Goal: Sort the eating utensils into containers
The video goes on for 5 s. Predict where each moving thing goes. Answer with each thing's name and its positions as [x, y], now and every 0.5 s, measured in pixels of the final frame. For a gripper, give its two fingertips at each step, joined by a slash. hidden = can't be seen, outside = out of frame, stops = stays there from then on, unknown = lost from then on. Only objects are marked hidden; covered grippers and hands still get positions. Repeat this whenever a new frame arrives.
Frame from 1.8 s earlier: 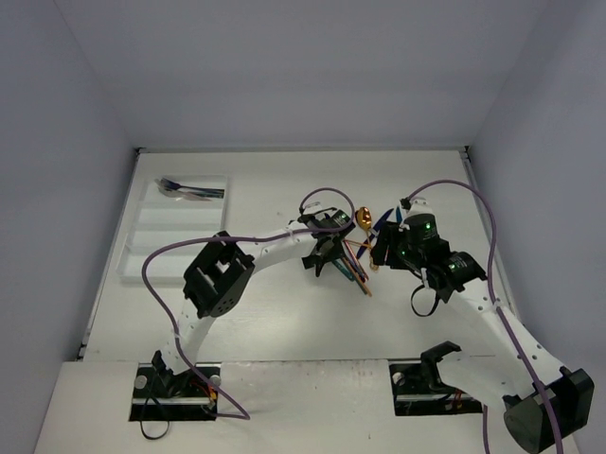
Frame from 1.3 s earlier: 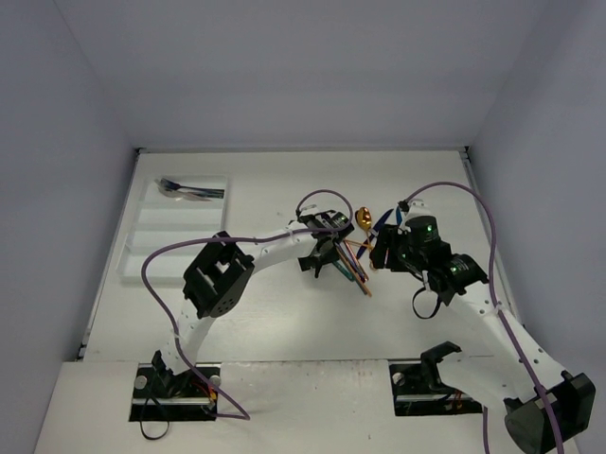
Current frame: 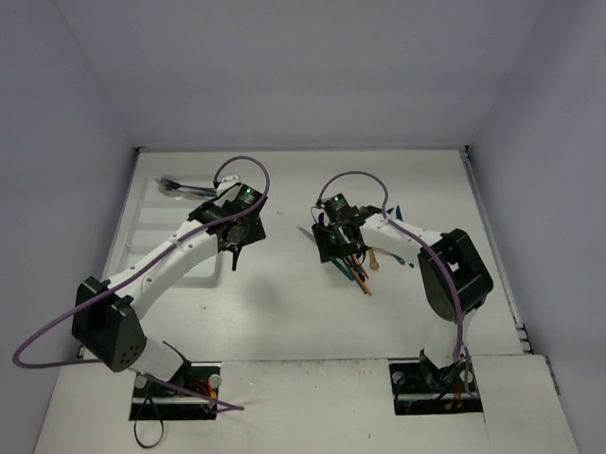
green-handled silver knife: [326, 253] [324, 256] [314, 254] [301, 228] [300, 230] [274, 224] [210, 205] [175, 201] [178, 211] stops
robot's left gripper: [238, 241]/[254, 236] [236, 239]/[252, 234] [254, 243]/[268, 238] [277, 220]/[288, 215] [284, 210]/[291, 207] [290, 200]/[290, 200] [193, 184]/[193, 184] [147, 191]/[147, 191] [149, 206]/[155, 189] [167, 209]/[178, 191] [230, 223]/[251, 215]
robot's right gripper: [324, 262]/[337, 259] [325, 264]/[332, 261] [319, 263]/[320, 262] [306, 241]/[307, 241] [303, 244]/[304, 243] [301, 242]/[305, 241] [312, 241]/[329, 237] [338, 239]/[355, 237] [343, 240]/[361, 238] [373, 238]/[387, 240] [378, 239]/[392, 242]

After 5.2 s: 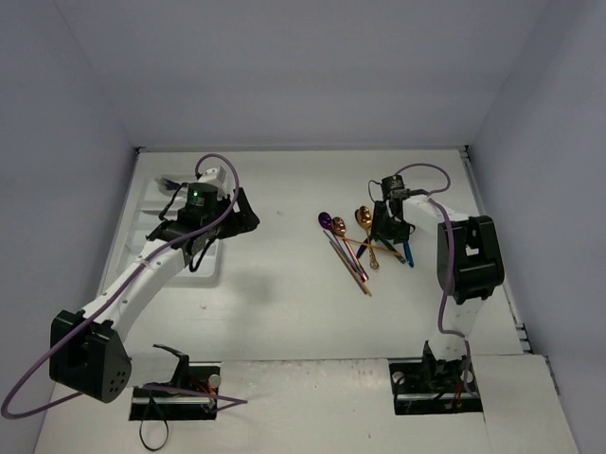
green-handled silver spoon: [381, 240] hidden [364, 223] [343, 215] [336, 215] [339, 222] [337, 220] [311, 220] [252, 225] [192, 230] [173, 236]
gold spoon: [368, 238] [355, 246] stops
orange chopstick: [373, 248] [361, 252] [361, 257] stops
robot's left gripper: [234, 226]/[255, 220] [240, 228]/[262, 223] [264, 223]/[284, 219] [291, 206]/[306, 203] [305, 195]/[319, 192] [312, 208]/[326, 205] [334, 215]/[336, 215] [311, 207]/[311, 207] [172, 217]/[172, 217] [164, 228]/[164, 228] [163, 236]/[165, 219]
robot's right gripper: [379, 241]/[392, 244] [370, 244]/[372, 244] [366, 231]/[368, 231] [345, 216]/[347, 215] [338, 224]/[340, 223] [340, 232]/[341, 232] [334, 231]/[336, 230] [325, 228]/[341, 224] [346, 229]/[369, 225] [351, 232]/[374, 228] [352, 233]/[374, 229]

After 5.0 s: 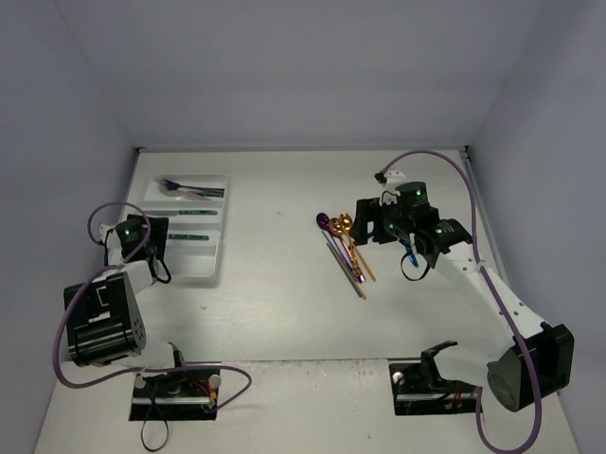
bright blue knife: [405, 237] [405, 237] [405, 237] [405, 237] [400, 235] [388, 242] [386, 246] [379, 238] [348, 237] [339, 236] [297, 222]
orange chopstick: [362, 257] [362, 257] [362, 257] [362, 257] [362, 257] [373, 261] [380, 262] stops
robot's left gripper: [162, 238]/[165, 220] [171, 218]/[180, 198] [262, 237]/[284, 235] [273, 240]/[295, 241] [275, 241]/[297, 243] [280, 242]/[301, 243] [288, 238]/[309, 237] [310, 226]/[328, 223] [331, 204]/[345, 200] [341, 203]/[341, 203] [288, 196]/[288, 196]
robot's right gripper: [352, 233]/[374, 229] [370, 232]/[391, 233] [384, 245]/[401, 249] [402, 249]/[420, 255] [399, 242]/[405, 244] [386, 245]/[388, 245] [388, 254]/[390, 254] [377, 244]/[379, 244] [349, 240]/[351, 240] [344, 240]/[345, 240] [335, 235]/[354, 233]

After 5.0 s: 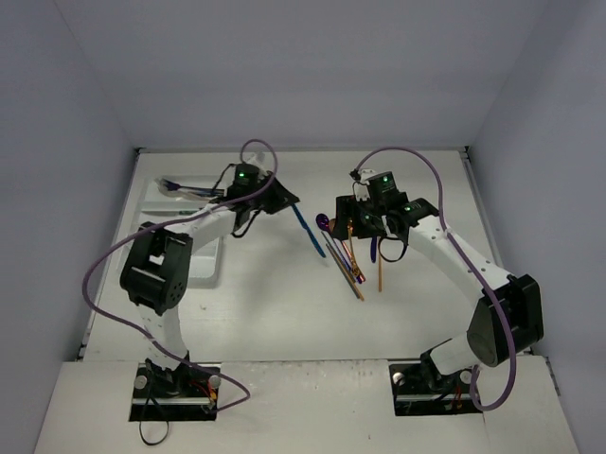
bright blue knife: [305, 225] [180, 185] [185, 198] [187, 210] [187, 218] [187, 218] hidden hidden [187, 218] stops
dark blue knife: [374, 232] [374, 232] [374, 232] [374, 232] [374, 232] [374, 232] [374, 232] [372, 230] [374, 228] [355, 214] [341, 221]
robot's left gripper: [296, 198]/[296, 198] [156, 168]/[156, 168] [159, 183]/[159, 183] [159, 205]/[165, 194] [131, 209]/[148, 197] [192, 196]/[213, 191] [215, 215]/[236, 211] [222, 217]/[243, 213] [256, 216]/[276, 214] [294, 206]/[311, 202] [321, 192]/[335, 188]
robot's right gripper: [335, 235]/[354, 233] [340, 236]/[359, 235] [346, 240]/[365, 239] [347, 244]/[367, 243] [358, 240]/[377, 241] [368, 242]/[379, 243] [368, 244]/[376, 246] [372, 236]/[375, 237] [374, 237]/[375, 237] [358, 219]/[359, 219] [342, 228]/[343, 227]

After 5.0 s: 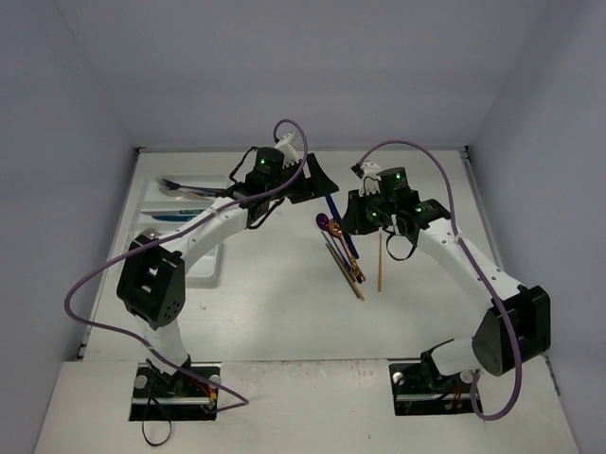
dark blue knife: [340, 221] [339, 223] [243, 192] [187, 188] [184, 202] [185, 212] stops
gold spoon: [352, 244] [352, 244] [352, 244] [352, 244] [352, 244] [352, 244] [352, 244] [352, 244] [353, 244] [355, 243] [356, 232]
robot's left gripper: [321, 192]/[335, 188] [336, 193]/[336, 193] [261, 179]/[261, 179] [159, 166]/[159, 166] [164, 187]/[167, 182] [140, 202]/[157, 189] [167, 192]/[188, 183] [244, 222]/[266, 218] [249, 225]/[271, 222] [251, 227]/[272, 223] [270, 223]/[290, 219]
robot's right gripper: [342, 228]/[343, 227] [340, 230]/[343, 229] [335, 230]/[358, 223] [341, 233]/[365, 227] [344, 234]/[368, 228] [346, 236]/[370, 231] [359, 238]/[375, 237] [359, 248]/[366, 249] [351, 242]/[358, 242] [355, 244]/[356, 244] [357, 230]/[357, 230]

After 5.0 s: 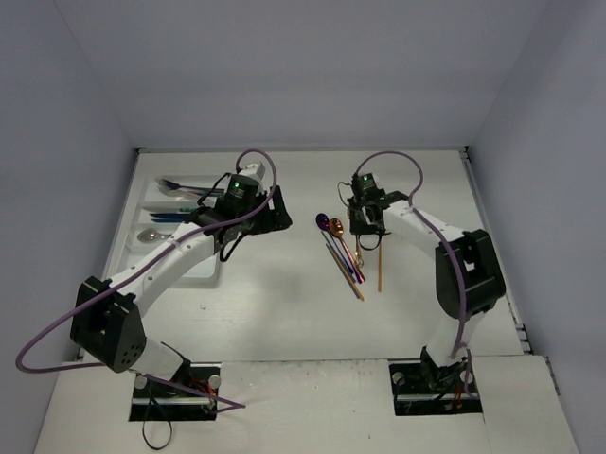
gold spoon: [357, 233] [343, 226] [334, 231] [319, 237] [216, 224] [181, 227] [180, 240] stops
robot's left gripper: [268, 224]/[288, 220] [306, 201]/[324, 200] [312, 196]/[325, 198] [319, 202]/[319, 202] [200, 198]/[200, 198] [145, 213]/[145, 213] [144, 222]/[154, 213] [152, 213]/[169, 202] [231, 226]/[250, 222] [241, 233]/[260, 230] [242, 233]/[260, 230]
robot's right gripper: [357, 233]/[357, 233] [340, 222]/[340, 222] [330, 230]/[330, 230] [324, 234]/[335, 230] [322, 231]/[346, 224] [326, 237]/[350, 230] [332, 239]/[356, 233] [348, 243]/[361, 242] [350, 250]/[355, 250] [348, 247]/[353, 246] [343, 241]/[346, 241]

